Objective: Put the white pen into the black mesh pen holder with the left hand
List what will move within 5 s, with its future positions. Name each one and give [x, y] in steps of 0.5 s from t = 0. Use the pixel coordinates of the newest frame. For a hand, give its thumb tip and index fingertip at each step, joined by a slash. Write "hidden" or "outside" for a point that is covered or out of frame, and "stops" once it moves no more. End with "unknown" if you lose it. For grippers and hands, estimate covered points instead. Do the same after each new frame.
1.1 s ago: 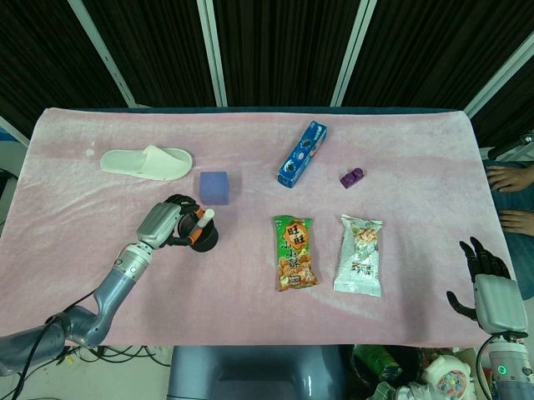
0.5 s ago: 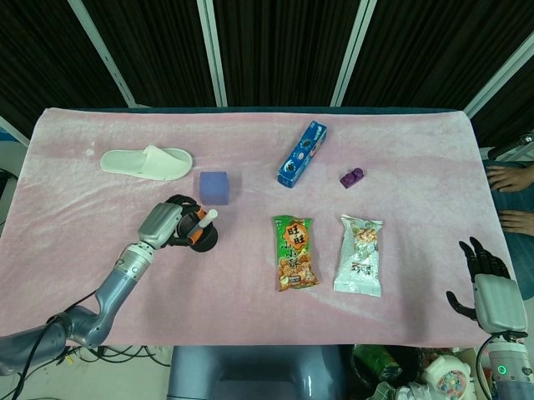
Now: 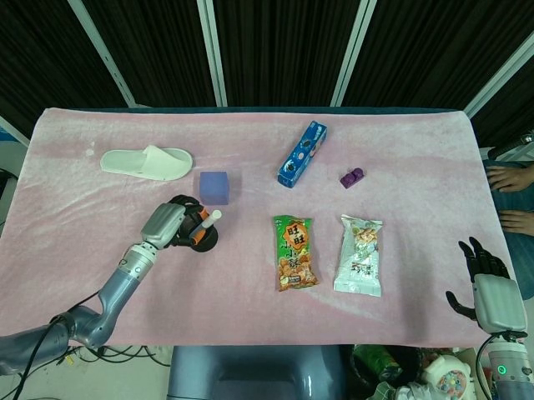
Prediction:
white pen: [205, 224] [204, 223] [208, 218] [207, 210] [209, 214] [220, 213] [227, 211] [222, 209] [215, 206] [217, 211] [211, 223]
left robot hand: [204, 231]/[207, 217] [204, 229]/[206, 216] [205, 226]/[207, 208] [206, 218]/[211, 206] [209, 223]/[214, 208] [219, 219]/[224, 207] [226, 219]/[231, 206] [220, 215]/[226, 203] [212, 211]/[219, 199] [214, 218]/[221, 204] [208, 231]/[216, 217]

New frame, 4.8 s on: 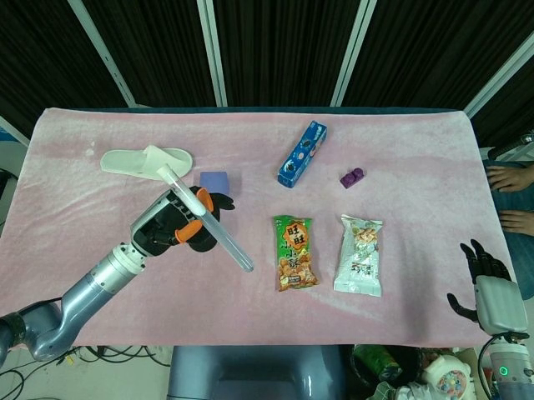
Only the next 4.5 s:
white pen: [206, 218] [219, 231] [211, 225] [201, 217] [197, 215] [200, 220] [201, 223] [207, 227] stops
left robot hand: [200, 223]/[210, 209] [219, 242]/[224, 228] [210, 232]/[214, 218] [200, 223]/[202, 209] [197, 223]/[197, 207] [201, 228]/[202, 212] [201, 229]/[203, 215] [199, 236]/[206, 209] [187, 233]/[195, 194] [149, 223]/[158, 182]

